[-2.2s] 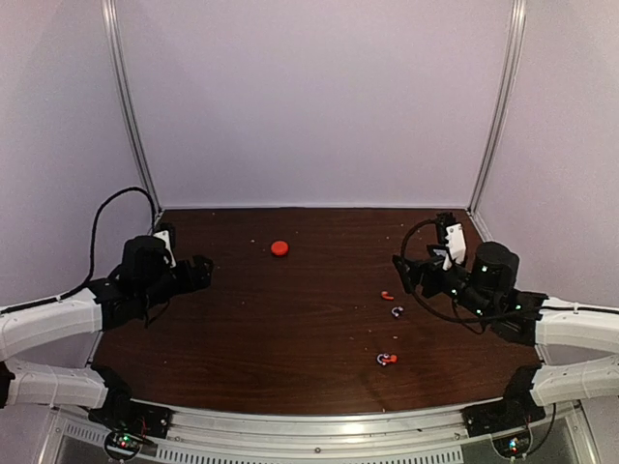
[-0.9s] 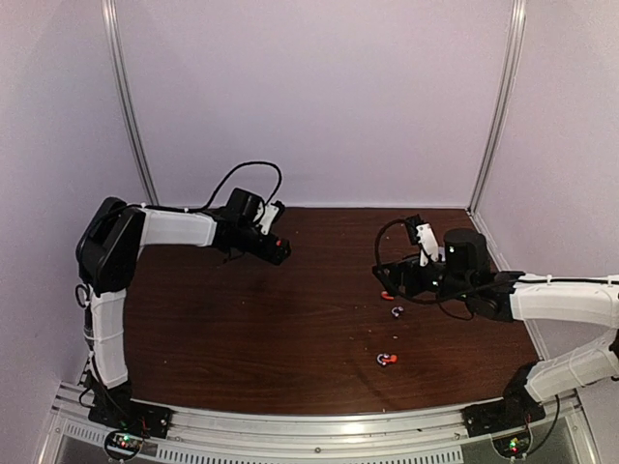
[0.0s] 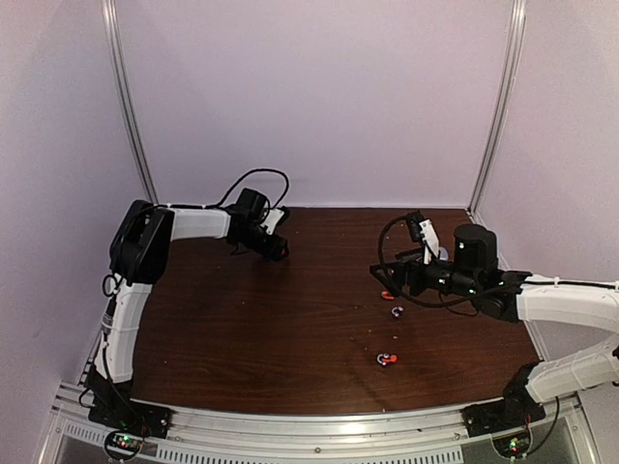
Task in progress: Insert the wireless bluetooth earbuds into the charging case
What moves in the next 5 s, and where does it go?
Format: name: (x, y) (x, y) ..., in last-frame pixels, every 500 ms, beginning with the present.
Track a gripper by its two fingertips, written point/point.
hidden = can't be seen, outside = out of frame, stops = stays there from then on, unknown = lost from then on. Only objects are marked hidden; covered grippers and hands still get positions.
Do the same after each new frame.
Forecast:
red charging case: hidden (280, 247) (271, 269) (263, 285) (263, 286) hidden hidden hidden (314, 259) (317, 258) (320, 257)
left gripper: (276, 259)/(288, 251) (278, 254)/(288, 246) (267, 275)/(278, 266) (259, 290)/(270, 281) (260, 289)/(271, 281) (264, 294)/(274, 286) (271, 292)/(279, 285) (299, 278)/(303, 268) (321, 267)/(323, 253) (324, 266)/(325, 252) (326, 266)/(328, 252)
right gripper: (393, 293)/(369, 269) (392, 294)/(369, 271) (391, 295)/(368, 272) (389, 297)/(366, 274) (388, 301)/(362, 278) (388, 302)/(362, 279) (384, 307)/(359, 286) (357, 308)/(336, 284) (334, 304)/(318, 278) (332, 297)/(321, 272) (330, 290)/(323, 266)

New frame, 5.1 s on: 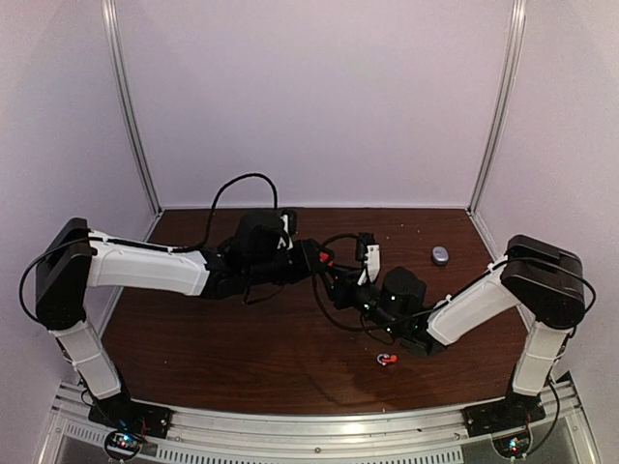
red charging case: (321, 257) (330, 253) (340, 250) (347, 247) (346, 250) (349, 253) (353, 258) (342, 276) (340, 291) (341, 296) (342, 289)
left gripper: (327, 266)/(329, 251) (329, 271)/(328, 253) (331, 276)/(328, 255) (334, 278)/(329, 255) (340, 268)/(335, 251) (343, 264)/(338, 250) (348, 264)/(343, 253) (338, 279)/(336, 270) (335, 293)/(334, 284) (337, 298)/(336, 288) (327, 297)/(327, 277)
right gripper: (330, 288)/(324, 265) (338, 278)/(336, 259) (346, 268)/(349, 254) (352, 260)/(359, 250) (351, 262)/(359, 252) (352, 266)/(361, 255) (354, 274)/(365, 252) (353, 284)/(361, 260) (350, 297)/(356, 275) (345, 303)/(352, 286) (344, 297)/(353, 285)

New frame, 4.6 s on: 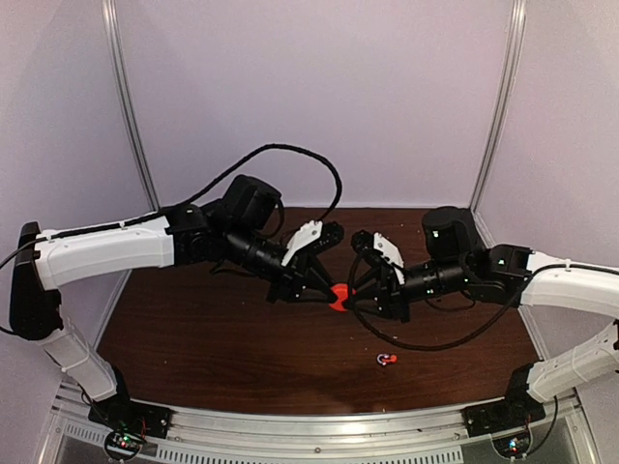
red charging case: (341, 297) (343, 286) (349, 261) (350, 256) (351, 257) (351, 266) (351, 273) (350, 272) (349, 268) (349, 262) (350, 260)
left gripper: (338, 299)/(337, 289) (324, 295)/(324, 271) (330, 274)/(330, 252) (343, 276)/(340, 255) (345, 267)/(340, 254) (345, 275)/(341, 262) (345, 282)/(341, 268) (344, 287)/(341, 264) (350, 291)/(340, 264) (353, 282)/(342, 259) (356, 278)/(343, 257)
right gripper: (343, 304)/(351, 289) (345, 293)/(353, 283) (349, 270)/(360, 257) (350, 265)/(362, 251) (350, 267)/(362, 253) (350, 275)/(362, 258) (349, 281)/(362, 262) (349, 275)/(361, 262) (349, 272)/(360, 258) (349, 266)/(360, 253) (349, 265)/(361, 252)

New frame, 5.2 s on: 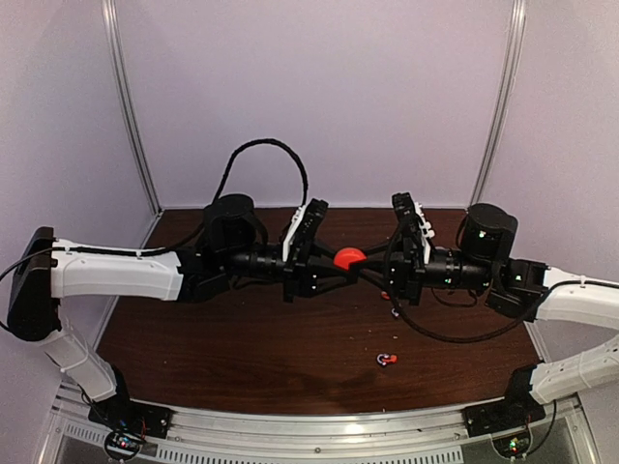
red charging case: (350, 261) (342, 276) (339, 279) (338, 283) (339, 285) (339, 283) (339, 282) (339, 284) (339, 287) (340, 284) (342, 279)
left gripper: (357, 278)/(343, 257) (350, 292)/(335, 273) (345, 297)/(330, 275) (345, 300)/(330, 278) (346, 302)/(331, 280) (346, 300)/(331, 278) (346, 300)/(331, 278) (346, 301)/(331, 280) (346, 303)/(331, 282) (347, 300)/(332, 279) (348, 295)/(334, 276)
right gripper: (349, 266)/(362, 252) (349, 276)/(352, 253) (344, 277)/(349, 254) (346, 275)/(351, 251) (342, 281)/(349, 250) (335, 290)/(343, 256) (339, 285)/(345, 254) (343, 282)/(348, 250) (343, 282)/(348, 248) (339, 280)/(350, 246) (339, 279)/(355, 243)

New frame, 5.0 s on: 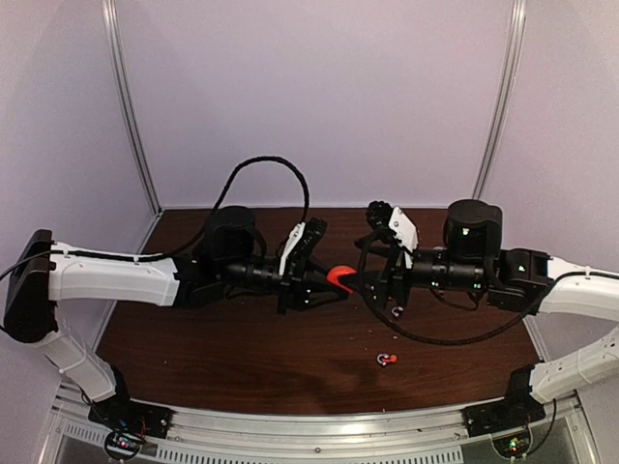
red charging case: (342, 278) (346, 278) (336, 283) (318, 289) (307, 289) (303, 288) stops
red earbud: hidden (387, 296) (387, 296) (387, 296) (387, 296) (387, 296) hidden hidden hidden hidden (374, 313)
left gripper: (348, 295)/(334, 276) (350, 297)/(334, 276) (340, 303)/(324, 281) (323, 308)/(308, 286) (313, 308)/(297, 286) (309, 307)/(294, 285) stops
right gripper: (339, 278)/(355, 243) (350, 264)/(371, 230) (356, 264)/(379, 225) (372, 273)/(381, 238) (397, 286)/(383, 269) (392, 300)/(382, 290) (387, 306)/(378, 299) (380, 311)/(371, 306) (373, 318)/(362, 313) (374, 310)/(364, 305) (380, 302)/(371, 297)

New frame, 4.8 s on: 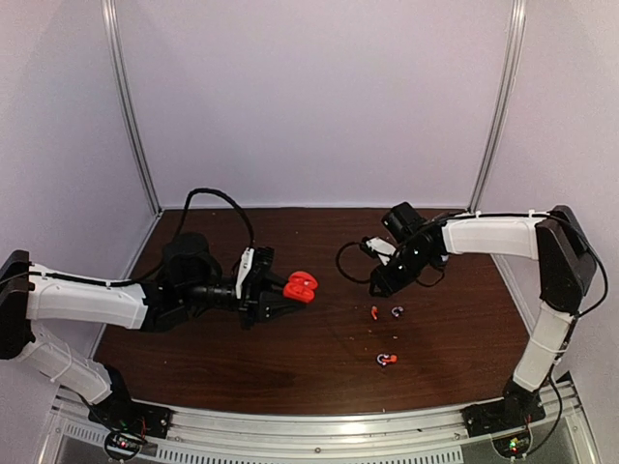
red charging case: (301, 287) (301, 285) (301, 285) (301, 284) (301, 286) (295, 285) (284, 280) (274, 271) (277, 268) (275, 262) (274, 258)
red earbud: (374, 313) (374, 313) (374, 313) (373, 314) (373, 315) (366, 299) (353, 252) (338, 244) (315, 252) (297, 248) (285, 255)
left gripper: (307, 305)/(291, 284) (308, 304)/(292, 282) (307, 303)/(292, 282) (307, 303)/(292, 281) (307, 303)/(292, 282) (302, 303)/(287, 283) (294, 298)/(276, 279) (288, 290)/(267, 276) (291, 287)/(270, 272) (289, 281)/(267, 265) (288, 278)/(266, 262)
right gripper: (381, 297)/(370, 291) (379, 307)/(371, 303) (377, 315)/(368, 311) (376, 316)/(368, 312) (375, 317)/(368, 314) (368, 302)/(361, 297) (353, 253)/(352, 247) (338, 247)/(340, 237) (313, 255)/(317, 244) (294, 252)/(299, 241) (283, 258)/(288, 249)

